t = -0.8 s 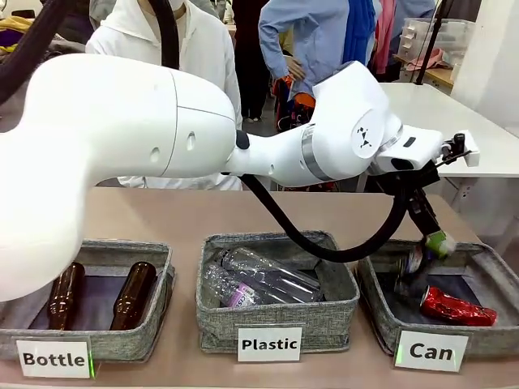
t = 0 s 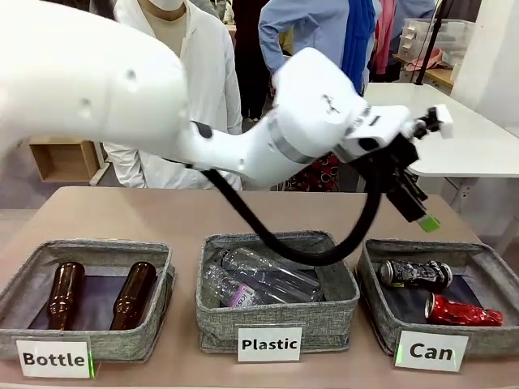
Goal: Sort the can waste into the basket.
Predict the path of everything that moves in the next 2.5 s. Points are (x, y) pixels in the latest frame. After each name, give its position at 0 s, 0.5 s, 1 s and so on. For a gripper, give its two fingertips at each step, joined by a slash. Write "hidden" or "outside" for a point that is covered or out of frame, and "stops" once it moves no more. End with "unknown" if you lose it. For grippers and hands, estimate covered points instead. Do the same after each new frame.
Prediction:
robot's left gripper: (433, 229)/(425, 201) (321, 187)/(318, 164) (164, 177)/(169, 177) (114, 201)/(123, 218) stops
robot's right gripper: outside outside (411, 195)/(389, 178) (346, 164)/(343, 130) (355, 173)/(356, 138) (351, 170)/(352, 135)

